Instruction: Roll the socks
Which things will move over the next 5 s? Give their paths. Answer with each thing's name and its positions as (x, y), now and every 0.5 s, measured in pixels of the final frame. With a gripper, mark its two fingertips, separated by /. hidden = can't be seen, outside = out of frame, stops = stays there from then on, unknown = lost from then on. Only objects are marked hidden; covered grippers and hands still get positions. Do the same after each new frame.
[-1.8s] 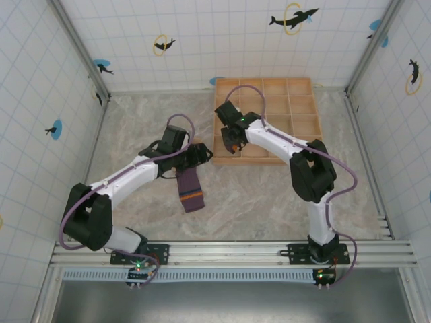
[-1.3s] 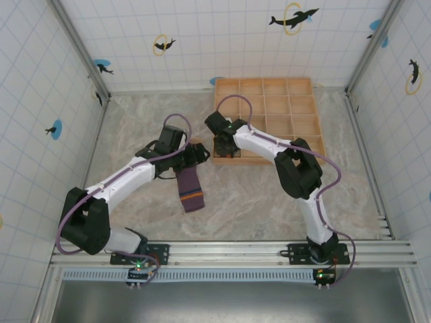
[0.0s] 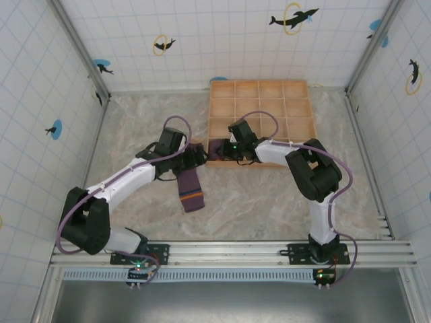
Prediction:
purple sock with striped cuff: (189, 176) (189, 176) (189, 176) (189, 176) (189, 176) (189, 176) (188, 176) (188, 182) (189, 189) stops
robot's left gripper: (190, 165)/(208, 157) (189, 166)/(207, 158) (189, 166)/(207, 159) (178, 166)/(195, 155) (175, 171)/(192, 160) (168, 180)/(185, 168) (164, 180)/(180, 167) (164, 180)/(180, 167) (166, 177)/(182, 166) (174, 170)/(183, 163) (178, 171)/(182, 168)
robot's right gripper: (216, 152)/(220, 153) (214, 152)/(225, 154) (215, 150)/(235, 151) (207, 169)/(228, 163) (214, 182)/(232, 177) (199, 183)/(210, 181) (194, 186)/(198, 185) (198, 191)/(199, 191) (197, 198)/(208, 196) (198, 174)/(207, 176) (197, 169)/(202, 170)

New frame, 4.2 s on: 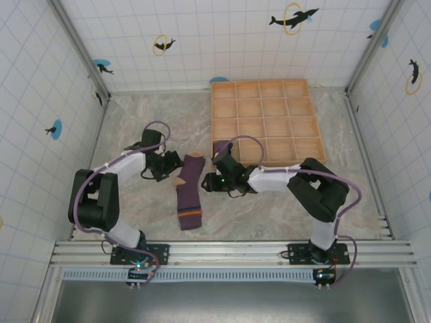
purple sock with striped cuff: (189, 191) (189, 191) (189, 191) (189, 191) (204, 195) (219, 198) (235, 201) (245, 201) (244, 201) (244, 196) (248, 188)
robot's left gripper: (169, 175)/(183, 164) (176, 170)/(182, 165) (178, 171)/(183, 168) (179, 171)/(184, 166) (175, 166)/(185, 158) (176, 167)/(185, 159) (176, 167)/(186, 159) (188, 175)/(199, 167) (189, 181)/(201, 174) (188, 183)/(201, 176) (193, 187)/(205, 180)
robot's right gripper: (202, 185)/(213, 185) (197, 171)/(205, 173) (197, 169)/(201, 170) (199, 169)/(199, 169) (202, 166)/(202, 166) (220, 186)/(220, 186) (263, 193)/(263, 193) (263, 192)/(281, 203) (230, 203)/(252, 201) (220, 197)/(240, 196) (219, 196)/(239, 188)

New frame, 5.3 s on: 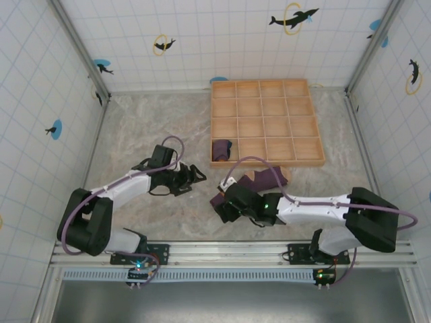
purple sock with striped cuff: (248, 188) (249, 187) (249, 187) (252, 186) (257, 185) (263, 184) (267, 184) (269, 184) (270, 184) (268, 184) (264, 184)
robot's left gripper: (192, 188)/(205, 178) (190, 188)/(205, 176) (189, 188)/(205, 176) (190, 188)/(205, 176) (200, 182)/(214, 175) (206, 187)/(221, 182) (215, 193)/(229, 190) (227, 197)/(236, 195) (236, 194)/(243, 193) (240, 193)/(242, 192) (232, 193)/(233, 193)
robot's right gripper: (216, 208)/(232, 196) (219, 215)/(226, 206) (219, 211)/(223, 205) (221, 206)/(221, 206) (229, 203)/(229, 203) (239, 200)/(239, 200) (247, 202)/(247, 202) (247, 201)/(248, 201) (247, 201)/(248, 201) (247, 200)/(248, 201) (234, 193)/(246, 192)

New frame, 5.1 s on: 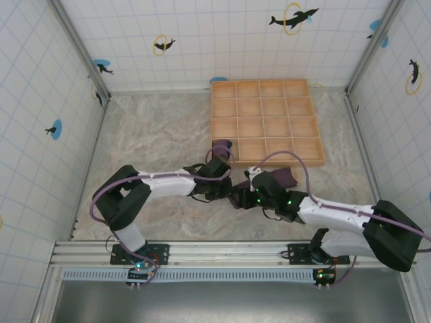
purple sock with striped cuff: (263, 184) (251, 186) (249, 186) (249, 186) (249, 186) (250, 185) (257, 185) (264, 185) (272, 185) (275, 186) (276, 187)
robot's left gripper: (230, 193)/(230, 193) (217, 193)/(218, 193) (216, 194)/(217, 193) (215, 196)/(216, 195) (215, 196)/(216, 195) (211, 194)/(221, 189) (215, 186)/(226, 181) (223, 192)/(230, 189) (230, 195)/(238, 194) (240, 191)/(246, 190) (245, 190)/(246, 190)
robot's right gripper: (231, 194)/(244, 191) (224, 211)/(231, 201) (216, 208)/(221, 199) (218, 205)/(224, 197) (221, 208)/(226, 201) (223, 205)/(224, 204) (234, 202)/(235, 202) (243, 201)/(244, 202) (247, 200)/(248, 200) stops

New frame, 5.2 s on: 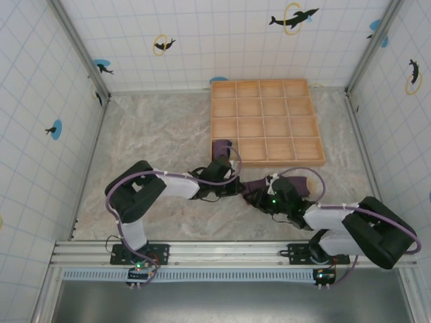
purple sock with striped cuff: (277, 188) (255, 187) (249, 186) (249, 186) (249, 186) (245, 188) (250, 186) (253, 186) stops
robot's left gripper: (243, 189)/(244, 189) (221, 194)/(222, 193) (216, 197)/(218, 196) (216, 197)/(217, 196) (216, 197)/(217, 196) (209, 191)/(223, 185) (211, 188)/(223, 183) (212, 198)/(224, 193) (223, 200)/(231, 196) (229, 198)/(232, 196) (228, 195)/(229, 195)
robot's right gripper: (244, 196)/(249, 200) (228, 199)/(239, 195) (221, 215)/(229, 203) (218, 211)/(224, 201) (222, 205)/(225, 201) (220, 203)/(221, 202) (230, 205)/(231, 204) (235, 204)/(236, 204) (236, 203)/(237, 203) (237, 203)/(238, 203) (232, 198)/(242, 199)

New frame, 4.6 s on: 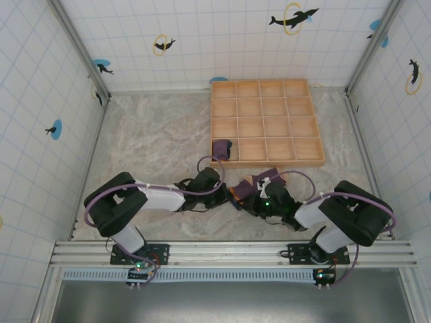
robot's left gripper: (231, 197)/(232, 196) (227, 195)/(228, 195) (223, 196)/(224, 196) (223, 196)/(224, 196) (223, 196)/(223, 196) (215, 193)/(229, 187) (217, 191)/(229, 186) (226, 194)/(236, 190) (232, 197)/(241, 195) (242, 193)/(243, 193) (234, 191)/(235, 191)
robot's right gripper: (237, 203)/(239, 203) (231, 198)/(242, 197) (229, 211)/(238, 199) (225, 211)/(232, 200) (227, 205)/(231, 200) (232, 200)/(233, 199) (240, 201)/(241, 201) (246, 201)/(246, 202) (248, 201)/(249, 202) (247, 200)/(248, 201) (236, 196)/(248, 198)

